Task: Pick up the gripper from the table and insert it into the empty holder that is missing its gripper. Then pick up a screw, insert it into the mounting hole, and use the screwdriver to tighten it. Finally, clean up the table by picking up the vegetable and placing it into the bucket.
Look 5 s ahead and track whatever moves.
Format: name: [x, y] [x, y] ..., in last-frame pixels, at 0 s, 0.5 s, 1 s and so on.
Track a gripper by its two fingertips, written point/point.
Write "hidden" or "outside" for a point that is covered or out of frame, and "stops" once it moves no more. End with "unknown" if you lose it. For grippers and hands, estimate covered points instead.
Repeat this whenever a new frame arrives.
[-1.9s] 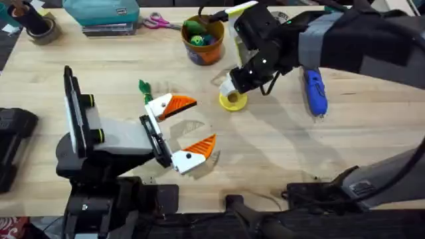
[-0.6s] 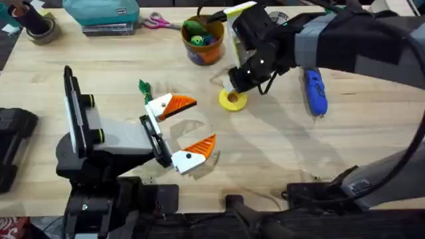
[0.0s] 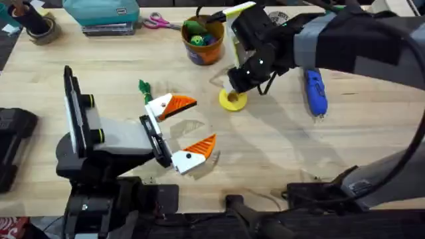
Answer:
small black screw: hidden hidden hidden [234, 78] [238, 42] [242, 24] hidden hidden hidden hidden hidden
right gripper: [232, 91]/[236, 83] [232, 90]/[236, 84] [233, 88]/[235, 86] [233, 76]/[236, 74] [237, 40]/[240, 39] [241, 21]/[244, 20] [220, 39]/[222, 38] [199, 58]/[201, 55] [183, 72]/[185, 69] [175, 80]/[177, 77] [169, 87]/[171, 85]

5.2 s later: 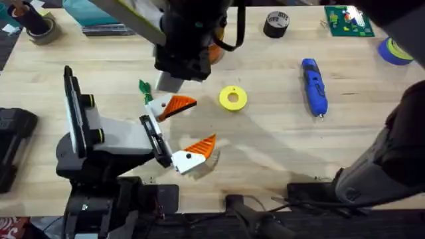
right gripper: [167, 90]/[169, 88] [165, 94]/[167, 92] [163, 98]/[165, 95] [162, 103]/[164, 100] [162, 104]/[164, 102] [162, 105]/[164, 102] [163, 106]/[165, 103] [163, 104]/[165, 101] [161, 101]/[163, 98] stops

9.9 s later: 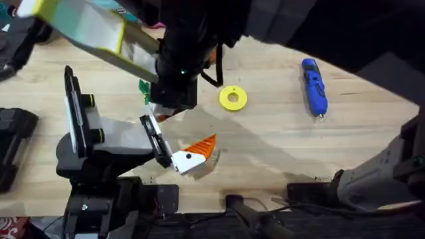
small black screw: hidden hidden hidden hidden [164, 105] [164, 105] [164, 105] [164, 105] [165, 106] [171, 118] [172, 121]
left gripper: [197, 102]/[216, 134] [197, 103]/[216, 135] [197, 103]/[216, 135] [197, 102]/[216, 134] [197, 102]/[216, 134] [197, 102]/[216, 134] [197, 102]/[216, 134] [197, 102]/[216, 134] [197, 103]/[215, 134] [204, 114]/[208, 121] [205, 117]/[207, 118]
right gripper: [163, 107]/[165, 104] [164, 108]/[165, 105] [165, 116]/[168, 98] [168, 125]/[180, 82] [184, 118]/[200, 73] [213, 112]/[221, 70] [242, 107]/[242, 68] [255, 105]/[251, 66] [255, 105]/[251, 66] [253, 96]/[255, 61] [287, 75]/[296, 48]

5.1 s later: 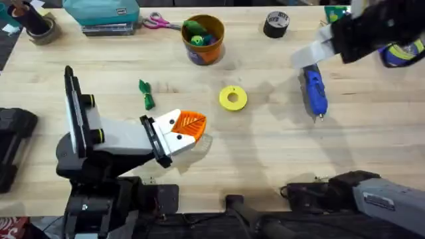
blue electric screwdriver: [315, 88] [315, 88] [315, 88] [315, 88] [315, 88] [315, 88] [321, 56] [331, 3] hidden hidden [182, 1]
right gripper: [296, 70]/[305, 44] [321, 53]/[345, 35] [312, 62]/[350, 62] [310, 69]/[342, 68] [308, 75]/[334, 74] [305, 82]/[325, 80] [305, 75]/[326, 74] outside outside outside outside

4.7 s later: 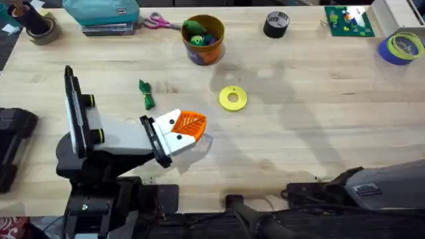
blue electric screwdriver: hidden [182, 1] [187, 3] [171, 14] [155, 24] [145, 34] [143, 44] [142, 50] [140, 54] [138, 58] [137, 58]
right gripper: outside outside outside outside outside [112, 8]/[127, 2] [112, 26]/[126, 6] [116, 41]/[128, 14] [120, 55]/[131, 23] [124, 69]/[134, 31] [125, 72]/[134, 34]

